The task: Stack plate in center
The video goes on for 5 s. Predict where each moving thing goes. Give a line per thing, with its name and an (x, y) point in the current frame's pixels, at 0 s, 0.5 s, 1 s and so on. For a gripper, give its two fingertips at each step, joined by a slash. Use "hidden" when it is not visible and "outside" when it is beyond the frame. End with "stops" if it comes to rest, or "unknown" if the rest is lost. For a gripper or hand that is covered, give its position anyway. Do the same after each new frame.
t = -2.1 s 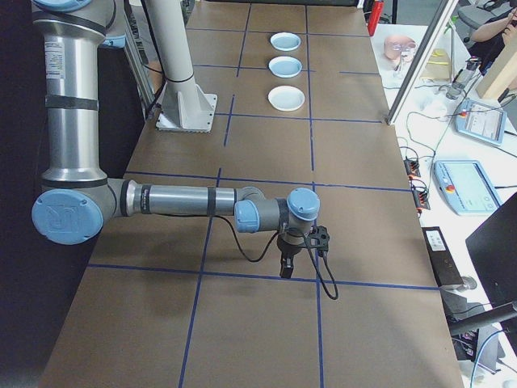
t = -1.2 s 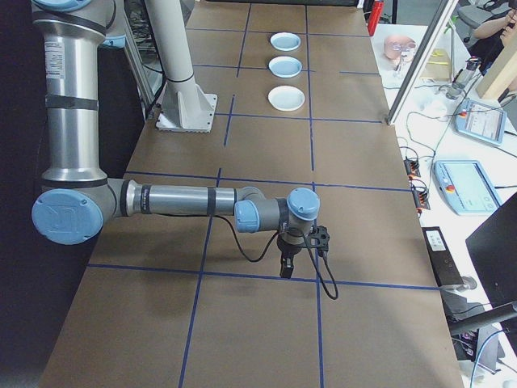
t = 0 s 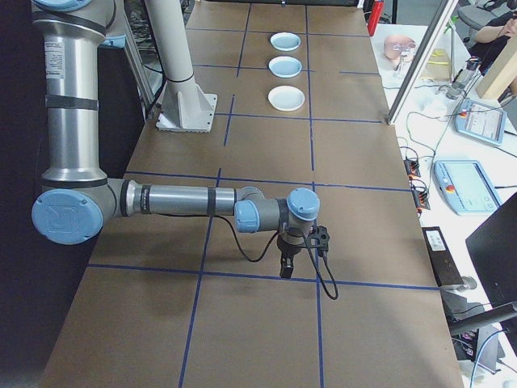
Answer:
light blue plate: (285, 41) (285, 41) (285, 41) (285, 41) (285, 42) (284, 41) (282, 40) (283, 45) (285, 54) (287, 62) (285, 64)
left gripper: outside outside outside (284, 36)/(284, 32) (284, 36)/(284, 33) (283, 35)/(283, 33) (282, 34)/(282, 32) (282, 39)/(282, 37) (284, 47)/(284, 45) (285, 54)/(285, 52) (286, 56)/(286, 55)

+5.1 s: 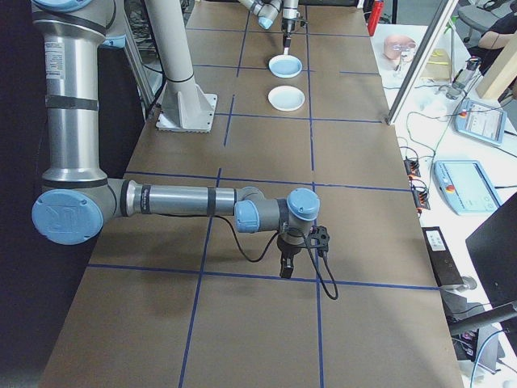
white plate: (286, 98) (286, 98) (286, 98) (286, 98) (286, 98) (286, 98) (286, 98) (286, 98) (286, 99) (287, 99) (288, 83)
left gripper: (286, 57)/(286, 55) (287, 58)/(285, 56) (288, 60)/(283, 57) (283, 72)/(283, 69) (280, 84)/(283, 80) (284, 87)/(284, 83) (287, 90)/(284, 85) (286, 91)/(284, 86) (284, 90)/(284, 87) (284, 89)/(284, 87) (285, 72)/(285, 70)

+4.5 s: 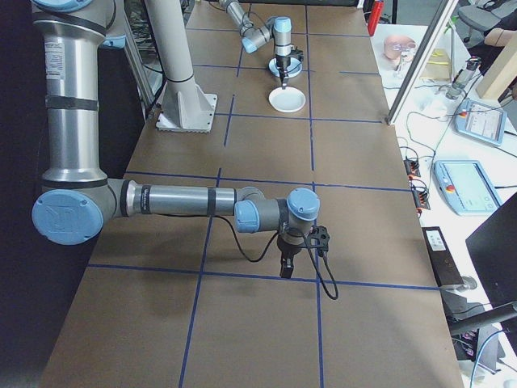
white plate: (287, 99) (288, 81) (288, 64) (287, 61) (287, 59) (286, 58) (287, 60) (287, 60) stops
left gripper: (284, 89)/(284, 87) (286, 70)/(286, 68) (288, 52)/(288, 51) (286, 51)/(286, 49) (285, 49)/(285, 47) (285, 48)/(285, 47) (285, 50)/(285, 48) (285, 51)/(285, 49) (285, 51)/(285, 50) (286, 51)/(286, 48) (288, 48)/(287, 45)

